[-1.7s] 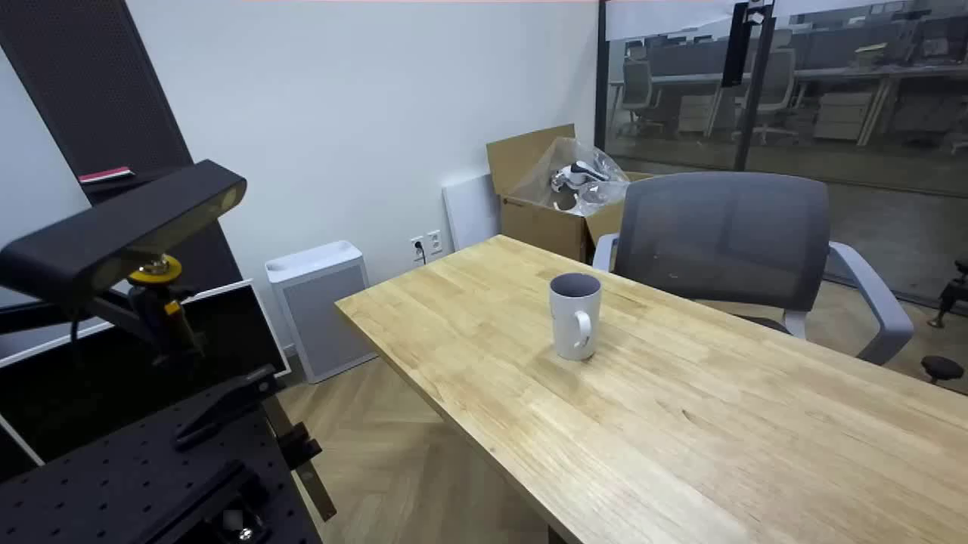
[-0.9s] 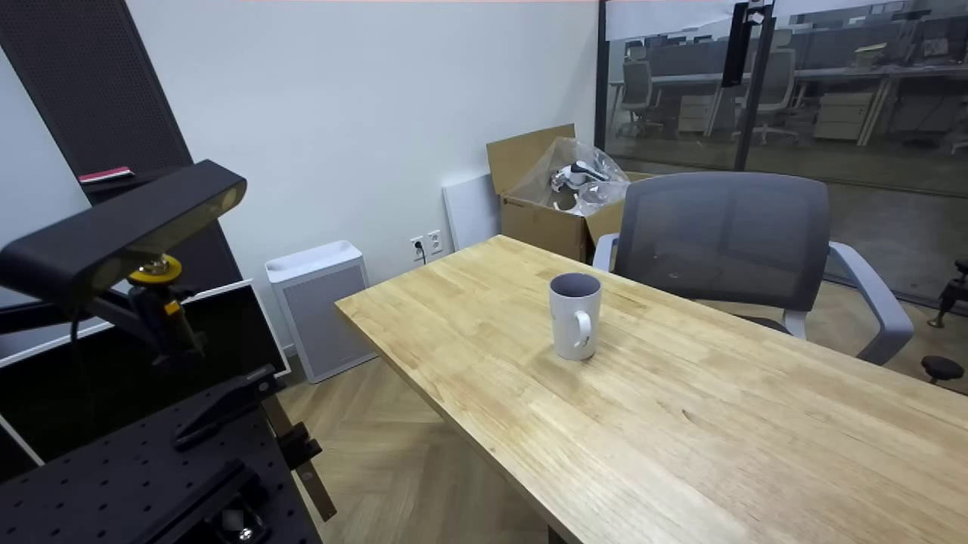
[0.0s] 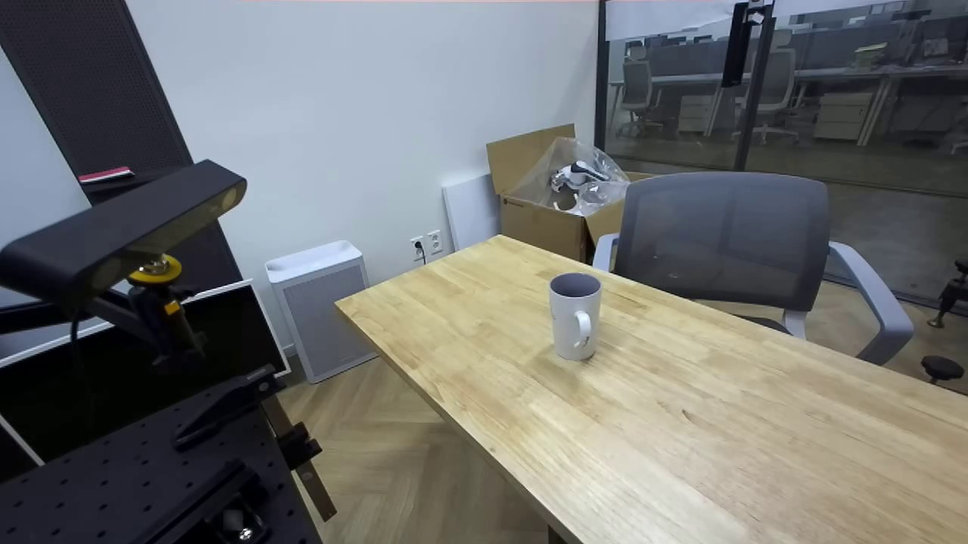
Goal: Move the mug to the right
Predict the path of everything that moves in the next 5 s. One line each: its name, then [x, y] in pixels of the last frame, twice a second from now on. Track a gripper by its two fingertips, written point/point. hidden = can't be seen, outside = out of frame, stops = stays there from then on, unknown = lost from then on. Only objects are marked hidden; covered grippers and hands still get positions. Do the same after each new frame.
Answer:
gripper: outside outside outside outside [649, 35]/[539, 46] [654, 102]/[561, 100] [610, 150]/[534, 151] [562, 186]/[498, 187] [548, 188]/[489, 189] [555, 185]/[498, 187] [555, 187]/[497, 189]

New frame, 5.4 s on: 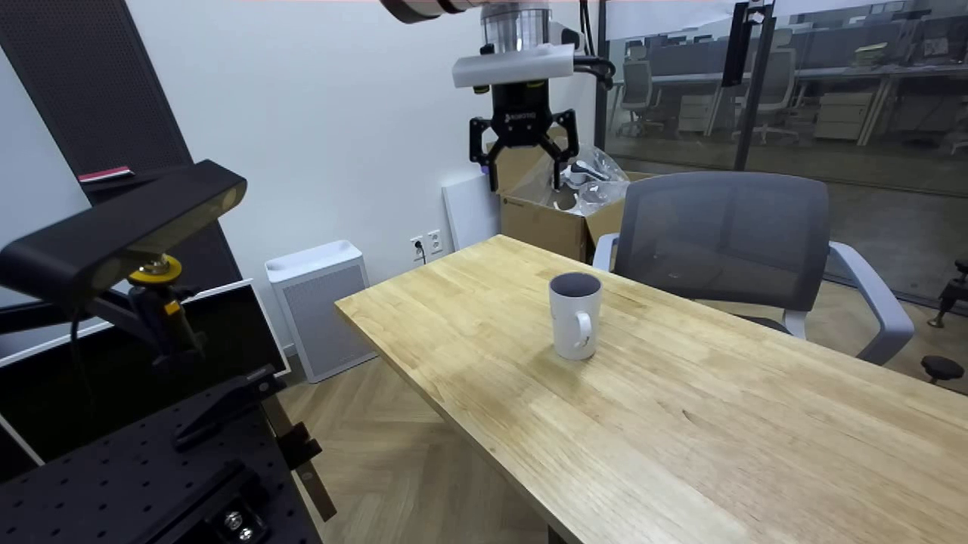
white mug with dark interior: [575, 316] [575, 316] [575, 316] [575, 316] [575, 316] [575, 316] [575, 316] [575, 316] [577, 316] [586, 318] [595, 317]
gripper: [554, 188]/[497, 189] [553, 204]/[496, 205] [553, 235]/[497, 235] [571, 263]/[514, 261] [579, 286]/[521, 283] [576, 286]/[520, 284] [583, 292]/[529, 290] [585, 295]/[532, 293] [576, 302]/[544, 301] [564, 309]/[558, 309] [573, 306]/[567, 306]

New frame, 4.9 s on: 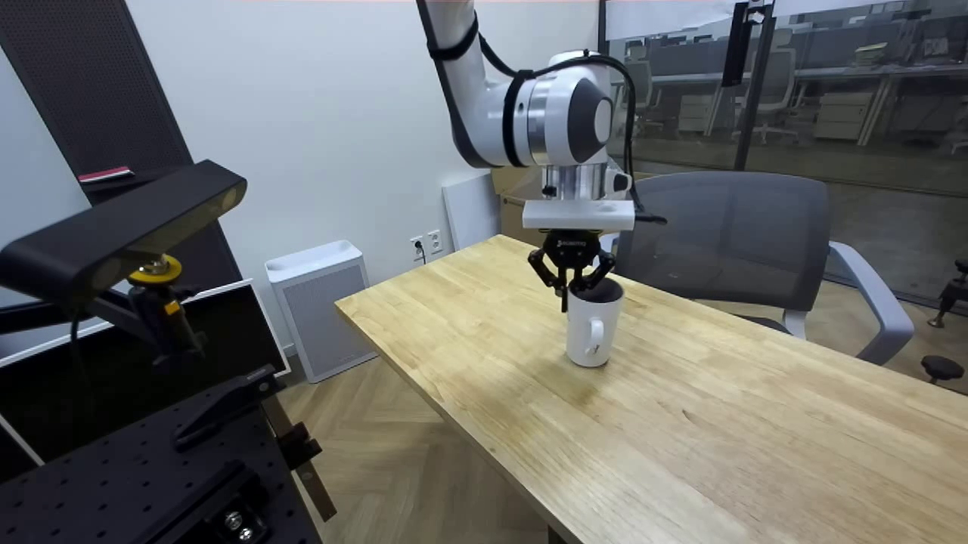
white mug with dark interior: [593, 322] [599, 306] [602, 314] [640, 356] [692, 404] [737, 427] [721, 423] [697, 425] [689, 429] [682, 440] [675, 445]
gripper: [571, 311]/[565, 310] [576, 292]/[570, 292] [579, 302]/[573, 302] [602, 338]/[596, 337] [649, 382]/[641, 381] [698, 405]/[688, 404] [688, 401]/[679, 399] [658, 405]/[649, 402] [653, 407]/[645, 404] [647, 418]/[639, 414] [641, 425]/[633, 421]

